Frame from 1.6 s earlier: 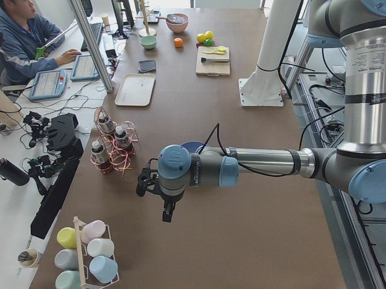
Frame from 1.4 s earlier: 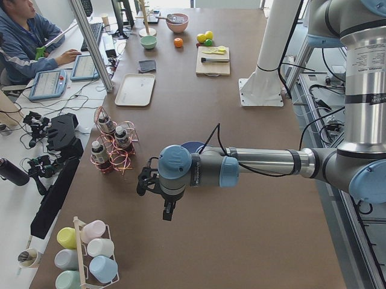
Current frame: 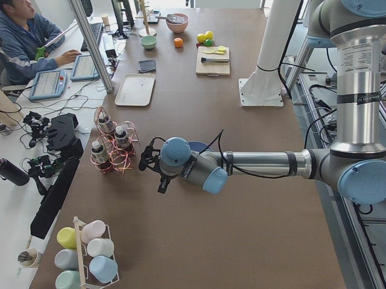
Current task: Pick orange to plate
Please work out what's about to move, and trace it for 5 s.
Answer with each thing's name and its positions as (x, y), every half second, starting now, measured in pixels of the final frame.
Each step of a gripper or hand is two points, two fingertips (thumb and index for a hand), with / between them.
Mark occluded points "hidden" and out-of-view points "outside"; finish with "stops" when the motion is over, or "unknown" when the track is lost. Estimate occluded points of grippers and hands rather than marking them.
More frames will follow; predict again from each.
blue plate: (195, 157) (195, 157) (195, 157) (191, 148) (186, 135) (181, 122) (183, 111) (187, 100) (190, 89) stops
robot's left gripper: (163, 187)/(170, 167) (172, 188)/(177, 170) (183, 183)/(187, 168) (187, 180)/(189, 173) (191, 174)/(191, 173) (180, 147)/(180, 147) (174, 124)/(174, 123) (182, 106)/(182, 105) (188, 100)/(188, 99) (187, 100)/(187, 99) (175, 111)/(176, 99)
robot's right gripper: outside (182, 13)/(183, 8) (182, 15)/(183, 10) (182, 15)/(183, 10) (182, 15)/(183, 9) (182, 15)/(183, 9) (182, 15)/(183, 10) (182, 15)/(183, 10) (182, 16)/(183, 10) (182, 16)/(183, 11) (180, 20)/(181, 14)

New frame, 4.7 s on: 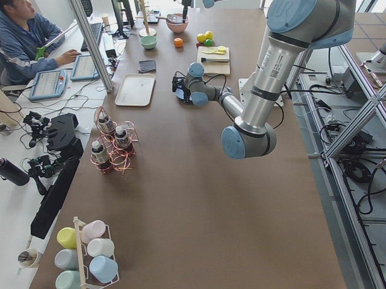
orange fruit: (178, 43) (178, 43) (178, 43) (178, 43) (178, 43) (178, 43) (178, 43) (176, 46) (174, 49) (183, 66) (190, 79)
hand on the left: (46, 54)/(48, 55) (46, 54)/(48, 55) (46, 54)/(48, 55) (46, 53)/(48, 55) (40, 46)/(41, 46) (31, 33)/(29, 31) (21, 20)/(18, 16) (26, 31)/(23, 31) (36, 51)/(34, 57) outside outside
robot's left gripper: (184, 102)/(184, 96) (170, 123)/(172, 109) (160, 155)/(166, 138) (162, 201)/(169, 181) (165, 214)/(171, 192) (165, 213)/(171, 192) (165, 214)/(171, 192) (165, 214)/(171, 192) (165, 214)/(171, 192) (168, 215)/(173, 193) (170, 216)/(175, 194)
robot's right gripper: (181, 16)/(182, 11) (178, 25)/(179, 19) (175, 33)/(176, 27) (176, 35)/(177, 28) (175, 38)/(176, 31) (176, 39)/(176, 33) (176, 41)/(176, 34) (175, 40)/(175, 34) (171, 46)/(173, 41) (179, 67)/(183, 62) (186, 82)/(191, 75)

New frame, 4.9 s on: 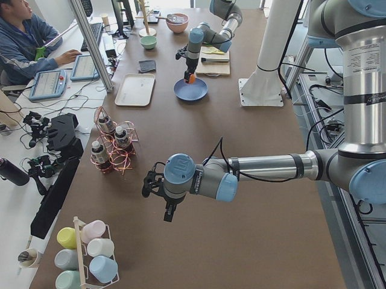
orange fruit: (190, 78) (191, 82) (193, 85) stops
robot's left gripper: (169, 216)/(175, 194) (170, 216)/(176, 194) (170, 216)/(176, 194) (170, 216)/(176, 195) (171, 218)/(176, 196) (170, 215)/(174, 194) (166, 210)/(169, 188) stops
robot's right gripper: (185, 79)/(189, 72) (189, 85)/(193, 78) (189, 86)/(193, 79) (182, 79)/(187, 71) (165, 52)/(168, 44) (164, 21)/(165, 14) (175, 4)/outside (188, 1)/outside (189, 0)/outside outside outside

